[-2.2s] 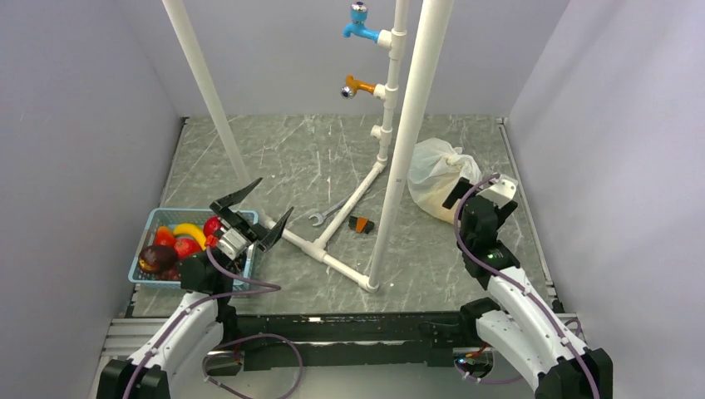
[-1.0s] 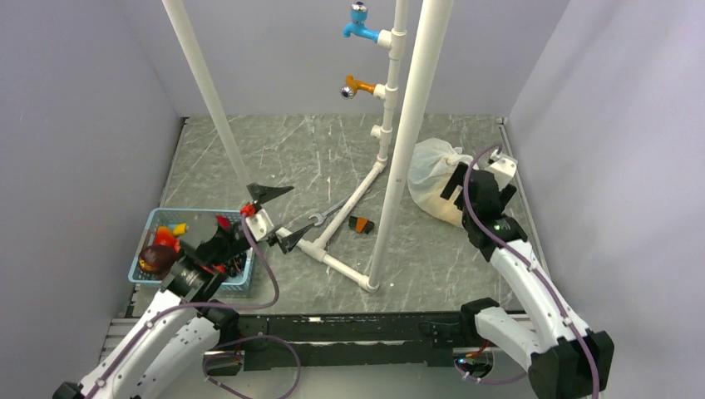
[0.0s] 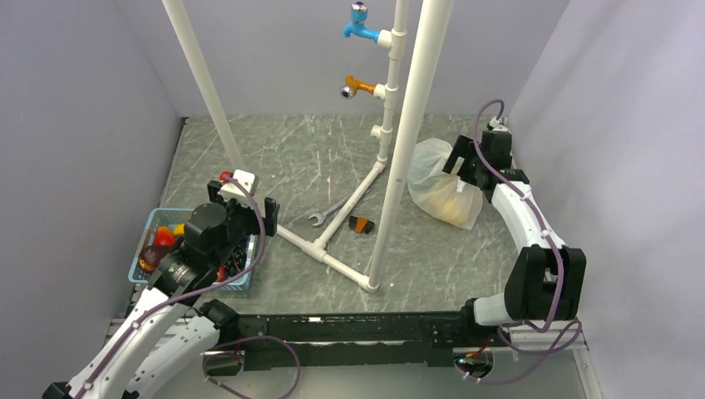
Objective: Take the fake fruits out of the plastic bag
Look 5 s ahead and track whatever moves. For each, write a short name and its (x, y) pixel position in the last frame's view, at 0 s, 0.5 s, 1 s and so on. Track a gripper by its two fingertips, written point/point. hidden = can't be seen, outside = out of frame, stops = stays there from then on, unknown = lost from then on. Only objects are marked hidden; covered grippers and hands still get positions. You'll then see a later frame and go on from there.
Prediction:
white plastic bag with lemon print: (444, 183) (440, 186) (425, 205) (405, 219) (401, 222) (403, 223) (401, 225) stops
robot's left gripper: (243, 193)/(278, 204) (240, 194)/(276, 204) (258, 197)/(291, 212) (292, 213)/(319, 230) (323, 194)/(348, 209) (331, 181)/(355, 199) (339, 172)/(361, 189) (368, 184)/(383, 196) (378, 195)/(392, 203) (385, 198)/(404, 210) (391, 199)/(391, 199)
robot's right gripper: (446, 166)/(474, 178) (449, 180)/(456, 183) (419, 206)/(421, 206) (390, 220)/(392, 220) (391, 212)/(411, 211) (406, 201)/(427, 203) (402, 217)/(404, 217) (396, 226)/(396, 226) (395, 226)/(396, 226) (395, 230)/(396, 230) (400, 231)/(400, 231)

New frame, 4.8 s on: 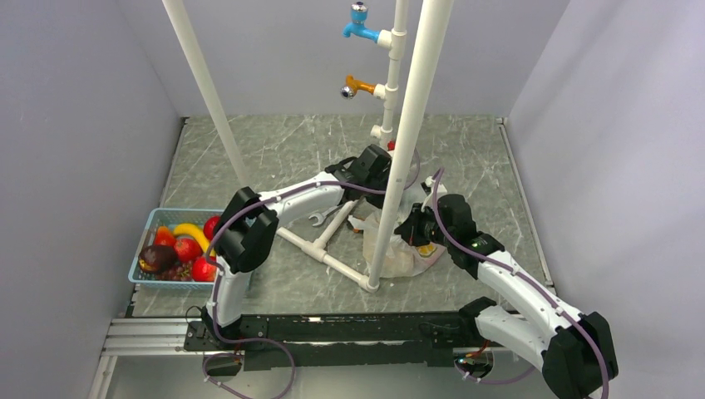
robot's left gripper: (393, 205)/(394, 206) (387, 181)/(387, 181) (375, 185)/(375, 185) (380, 192)/(380, 192) (383, 192)/(383, 192) (383, 192)/(383, 192) (379, 186)/(379, 186) (395, 176)/(402, 176) (376, 197)/(390, 203) (394, 225)/(404, 229) (387, 223)/(387, 223)
robot's right gripper: (395, 231)/(396, 231) (410, 233)/(410, 233) (422, 237)/(426, 238) (404, 215)/(421, 213) (399, 222)/(416, 218) (408, 220)/(409, 219) (425, 219)/(426, 219) (401, 238)/(402, 238) (396, 233)/(396, 233) (397, 234)/(397, 234) (421, 219)/(433, 222)

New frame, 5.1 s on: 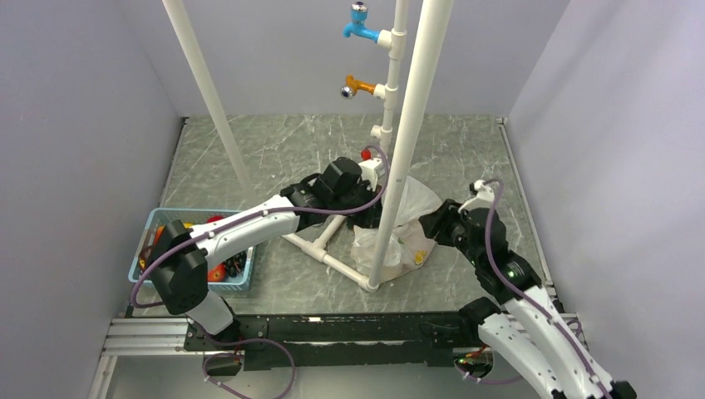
white plastic bag with lemon print: (398, 229) (398, 229) (398, 229) (399, 229) (404, 229) (412, 236) stops
robot's left gripper: (387, 224)/(387, 224) (388, 227)/(392, 229) (386, 230)/(392, 233) (388, 231)/(388, 231) (374, 214)/(374, 214) (368, 219)/(370, 219) (361, 189)/(391, 198) (376, 196)/(393, 202) (348, 191)/(379, 199) (364, 195)/(370, 196) (377, 199)/(377, 199)
robot's right gripper: (421, 218)/(433, 220) (398, 217)/(421, 219) (397, 221)/(411, 224) (406, 219)/(406, 219) (462, 199)/(462, 199) (472, 205)/(472, 205) (472, 204)/(473, 204) (466, 204)/(470, 206) (450, 201)/(474, 208) (423, 210)/(452, 212) (419, 208)/(447, 215)

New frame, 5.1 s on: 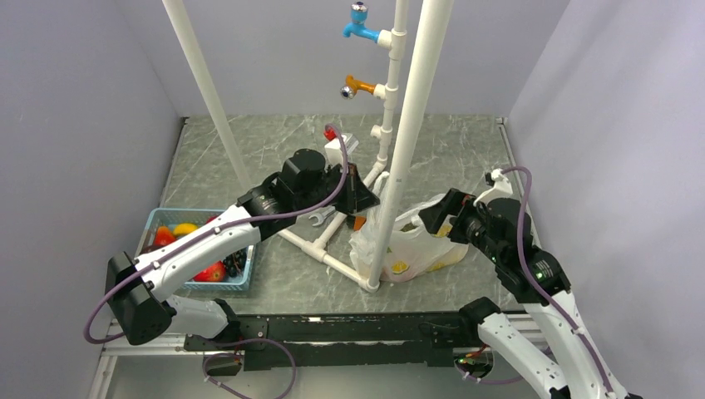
white plastic bag with lemon print: (409, 237) (409, 238) (419, 227) (432, 219) (423, 232) (422, 233) (418, 231) (413, 231) (411, 231) stops
yellow banana bunch: hidden (408, 238) hidden (414, 206) (418, 222) (417, 223) (415, 224) (412, 226) (410, 229) (411, 237) hidden
robot's left gripper: (379, 200)/(379, 200) (385, 211)/(385, 211) (373, 185)/(373, 185) (377, 150)/(377, 150) (362, 193)/(362, 193) (358, 191)/(358, 191) (354, 178)/(354, 178) (352, 167)/(352, 167) (331, 187)/(353, 188) (333, 215)/(358, 219) (353, 231)/(363, 231)
robot's right gripper: (421, 211)/(450, 218) (430, 214)/(452, 224) (481, 181)/(482, 181) (493, 186)/(499, 189) (457, 206)/(477, 206) (440, 171)/(475, 169) (405, 211)/(415, 210) (407, 272)/(415, 273) (394, 260)/(411, 262) (380, 244)/(394, 244) (379, 253)/(388, 253)

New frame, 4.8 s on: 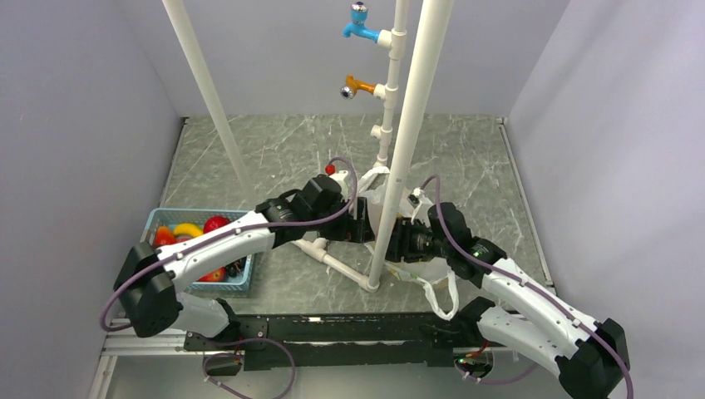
robot's left gripper: (345, 233)/(372, 236) (345, 248)/(348, 248) (333, 251)/(348, 252) (329, 235)/(341, 238) (356, 236)/(361, 237) (370, 233)/(373, 233) (375, 234)/(380, 234) (390, 235)/(404, 242) (384, 233)/(406, 246) (387, 235)/(399, 241) (380, 236)/(396, 245)
robot's right gripper: (375, 253)/(383, 252) (411, 232)/(419, 235) (399, 226)/(418, 227) (387, 246)/(401, 244) (380, 245)/(394, 244) (386, 270)/(397, 270) (391, 272)/(407, 276) (413, 251)/(421, 254) (415, 254)/(424, 257) stops

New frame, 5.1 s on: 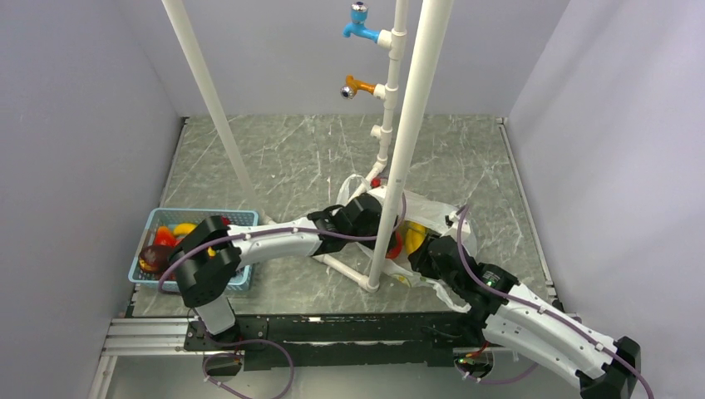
white plastic bag with lemon print: (414, 239) (408, 238) (402, 236) (397, 238) (397, 240) (400, 241) stops
red apple: (390, 245) (373, 239) (356, 234) (354, 236) (364, 235) (374, 235) (377, 238) (376, 237) (372, 225) (372, 200) (358, 201)
yellow banana bunch: (414, 238) (410, 237) (406, 236) (394, 237) (390, 235) (394, 235) (395, 236) (394, 237) stops
robot's left gripper: (379, 234)/(395, 242) (373, 230)/(384, 233) (350, 226)/(354, 226) (334, 225)/(339, 226) (364, 224)/(373, 226) (365, 233)/(375, 233) (371, 232)/(379, 232) (357, 233)/(373, 237) (352, 227)/(363, 236) (335, 190)/(354, 219) (346, 181)/(364, 219)
robot's right gripper: (410, 256)/(419, 258) (408, 255)/(417, 257) (406, 254)/(415, 256) (398, 253)/(409, 255) (379, 257)/(405, 253) (374, 251)/(395, 238) (372, 241)/(387, 231) (367, 242)/(382, 231) (365, 236)/(379, 226) (367, 196)/(375, 196) (360, 198)/(362, 200)

